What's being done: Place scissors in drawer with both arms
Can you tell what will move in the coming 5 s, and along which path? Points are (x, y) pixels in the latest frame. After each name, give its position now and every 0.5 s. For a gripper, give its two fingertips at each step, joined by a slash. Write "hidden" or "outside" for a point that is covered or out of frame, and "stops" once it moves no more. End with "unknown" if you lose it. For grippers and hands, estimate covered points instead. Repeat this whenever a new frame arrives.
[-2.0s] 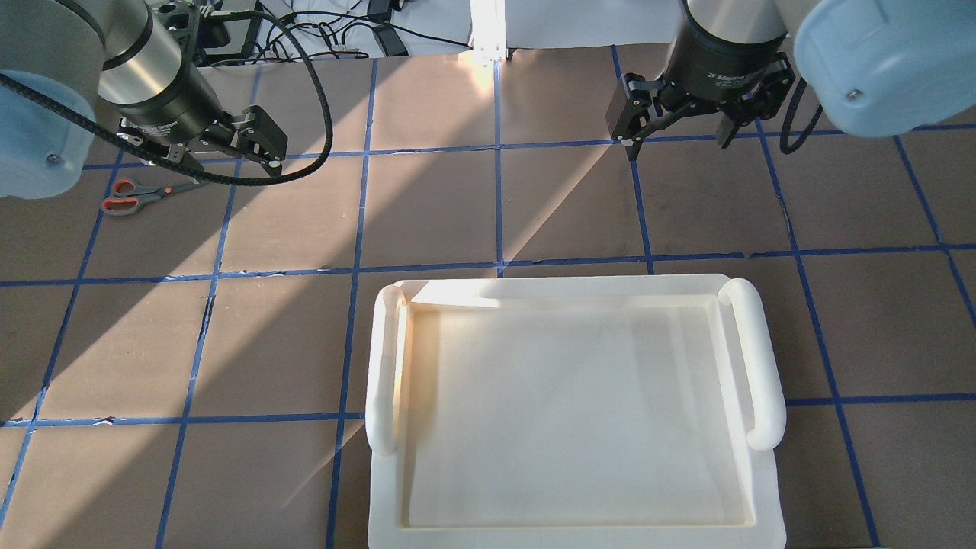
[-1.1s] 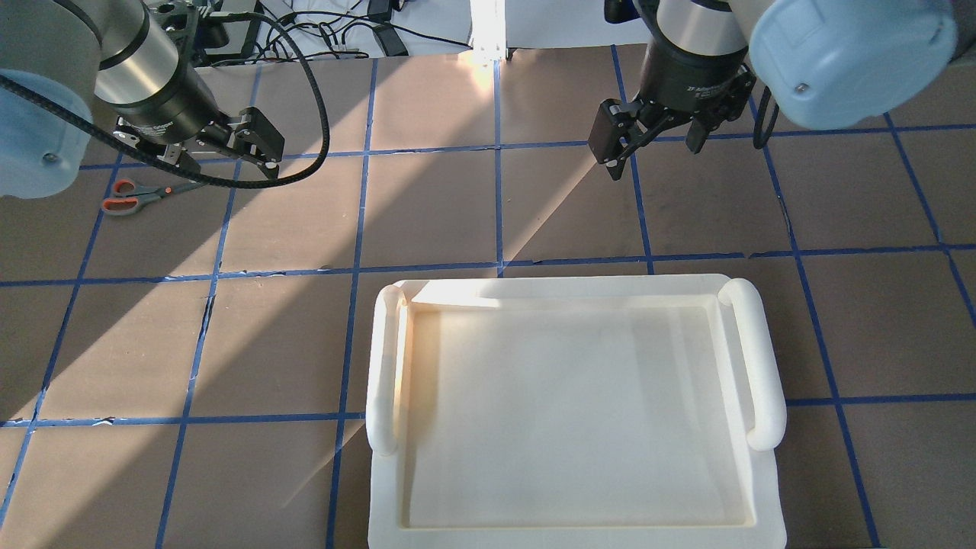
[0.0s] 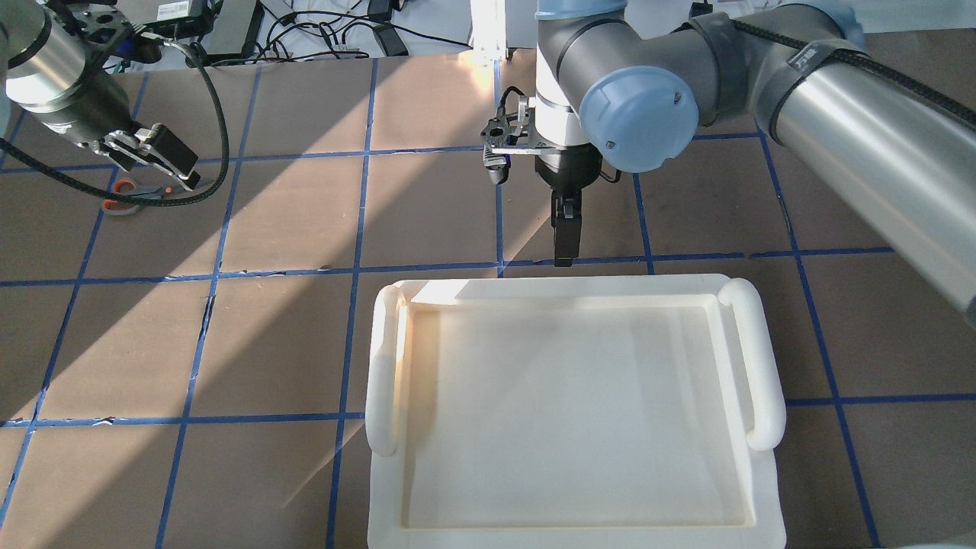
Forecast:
wooden drawer with white handle: hidden hidden hidden hidden hidden hidden hidden (541, 346) (541, 337) (541, 324) (541, 311)
robot's left gripper: (138, 167)/(197, 183) (101, 176)/(148, 201) (89, 181)/(123, 213) (99, 175)/(120, 215) (111, 171)/(125, 211) (127, 172)/(136, 213) (139, 176)/(145, 216) (147, 182)/(152, 219) (149, 184)/(154, 215) (154, 186)/(158, 213) (158, 188)/(159, 199)
robot's right gripper: (564, 263)/(564, 215) (550, 276)/(543, 230) (550, 295)/(541, 249) (551, 308)/(542, 262) (550, 311)/(540, 265) (547, 316)/(537, 270) (543, 307)/(533, 260) (540, 297)/(530, 249) (537, 280)/(527, 233) (539, 267)/(529, 221) (536, 247)/(526, 200)

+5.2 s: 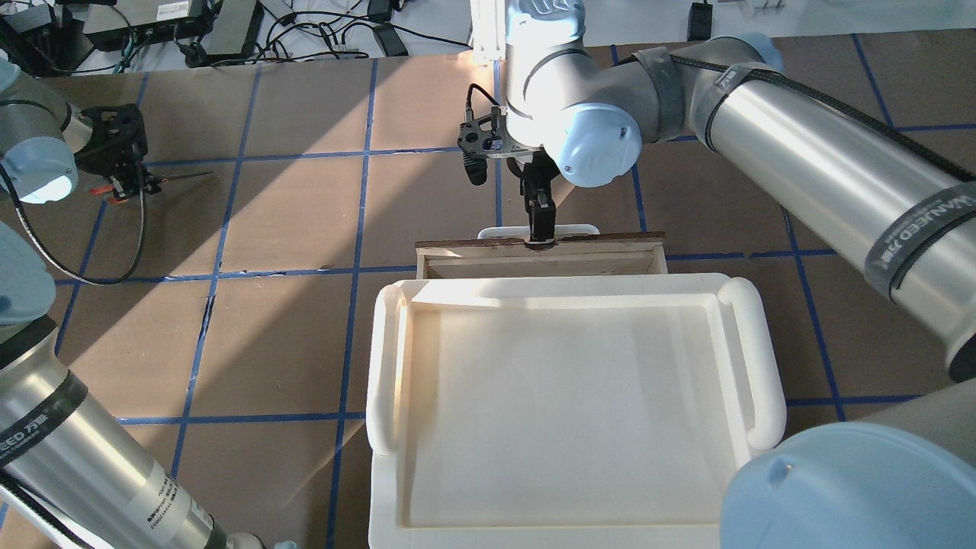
orange-handled scissors: (146, 183) (142, 164) (154, 150) (182, 141) (216, 134) (246, 135) (279, 138) (327, 148) (405, 165) (455, 202) (473, 221)
wooden drawer with white handle: (541, 305) (544, 290) (543, 285) (542, 279) (542, 273) stops
robot's left gripper: (157, 185)/(159, 192) (153, 169)/(154, 175) (175, 147)/(176, 154) (214, 137)/(216, 144) (237, 137)/(239, 144) (260, 136)/(262, 143) (295, 141)/(295, 148) (344, 153)/(344, 160) (417, 168)/(417, 176) (471, 210)/(470, 219) (486, 232)/(486, 240)
robot's right gripper: (538, 241)/(529, 195) (543, 224)/(534, 178) (540, 217)/(532, 172) (539, 210)/(530, 166) (540, 202)/(532, 158) (538, 198)/(531, 154) (546, 182)/(541, 136) (602, 148)/(612, 98) (644, 128)/(694, 92) (652, 121)/(723, 107) (653, 124)/(727, 114)

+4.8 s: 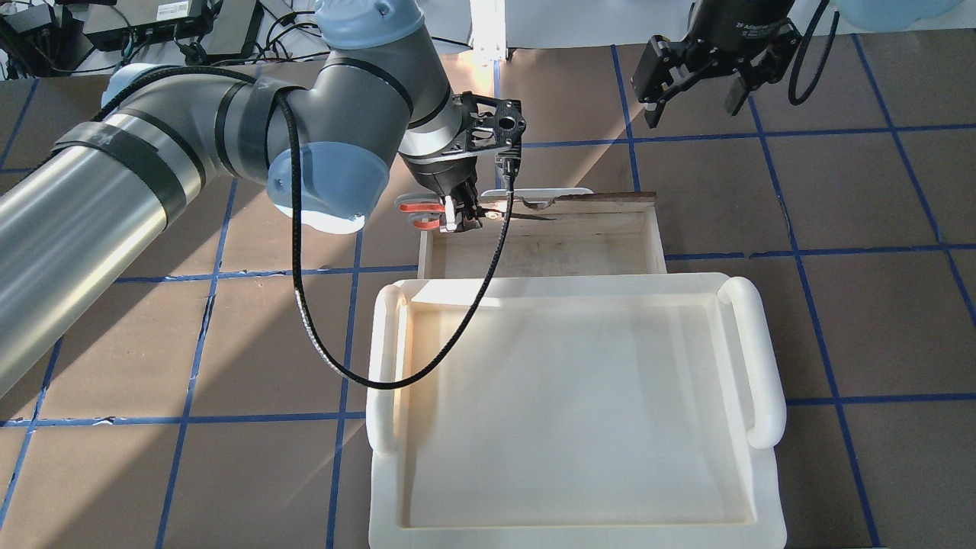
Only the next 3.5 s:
orange-handled scissors: (465, 214) (481, 230) (486, 246) (493, 267) (497, 276) stops
robot's left gripper: (479, 224)/(479, 232) (491, 236)/(491, 244) (492, 244)/(492, 252) (489, 234)/(494, 267) (481, 216)/(506, 268) (435, 180)/(490, 212) (344, 151)/(411, 158) (247, 141)/(316, 137)

